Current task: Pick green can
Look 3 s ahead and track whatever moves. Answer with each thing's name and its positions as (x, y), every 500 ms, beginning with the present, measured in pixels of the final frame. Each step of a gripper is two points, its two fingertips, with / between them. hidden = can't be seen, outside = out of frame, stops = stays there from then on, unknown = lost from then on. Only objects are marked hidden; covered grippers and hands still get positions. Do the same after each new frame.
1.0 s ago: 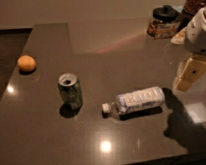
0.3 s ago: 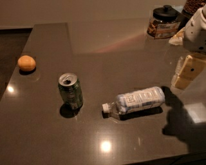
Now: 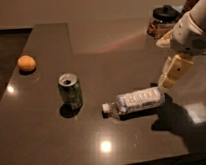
robot gripper: (162, 90)/(157, 44) (133, 89)/(129, 43) (110, 95)/(106, 48) (90, 103)/(86, 57) (79, 104)/(76, 63) (72, 100)/(72, 70) (65, 96)/(68, 76)

